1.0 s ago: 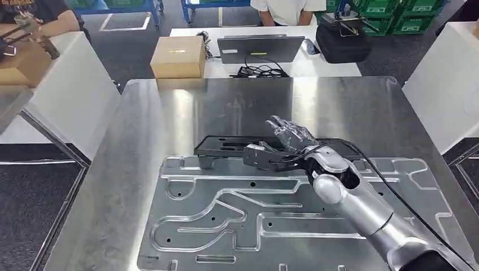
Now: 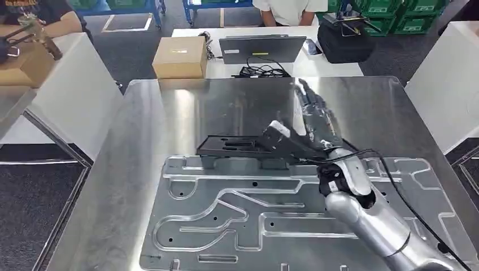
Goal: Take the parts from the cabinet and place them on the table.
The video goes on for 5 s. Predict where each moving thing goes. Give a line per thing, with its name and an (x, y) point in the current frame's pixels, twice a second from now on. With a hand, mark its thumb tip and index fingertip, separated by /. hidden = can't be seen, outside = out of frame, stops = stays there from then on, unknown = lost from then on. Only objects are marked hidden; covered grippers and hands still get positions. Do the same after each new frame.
right robot hand: (308, 109)/(296, 85) (434, 135)/(433, 98) outside outside outside outside outside (478, 205)/(477, 147) (477, 204)/(475, 147) (477, 202)/(473, 146) (475, 198)/(466, 144)

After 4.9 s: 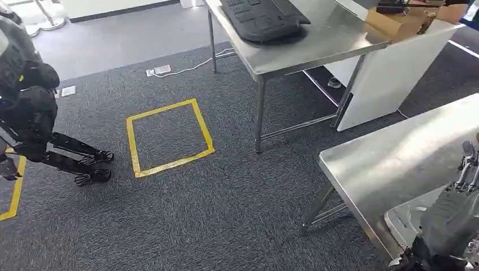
right robot hand: (476, 198)/(467, 144) (473, 195)/(460, 144) (472, 194)/(460, 145) (464, 191)/(451, 144) (456, 188)/(442, 144) (447, 186)/(431, 145) (429, 186)/(413, 155) (405, 186)/(401, 167) outside outside outside
second humanoid robot's hand: (19, 174)/(15, 180) (72, 141)/(69, 148) (112, 119)/(109, 126) (153, 110)/(150, 116) (194, 100)/(190, 107) (232, 93)/(228, 99) (264, 93)/(259, 100) (306, 102)/(301, 108) (347, 113)/(341, 119) (391, 135)/(386, 140) (418, 153)/(412, 158)

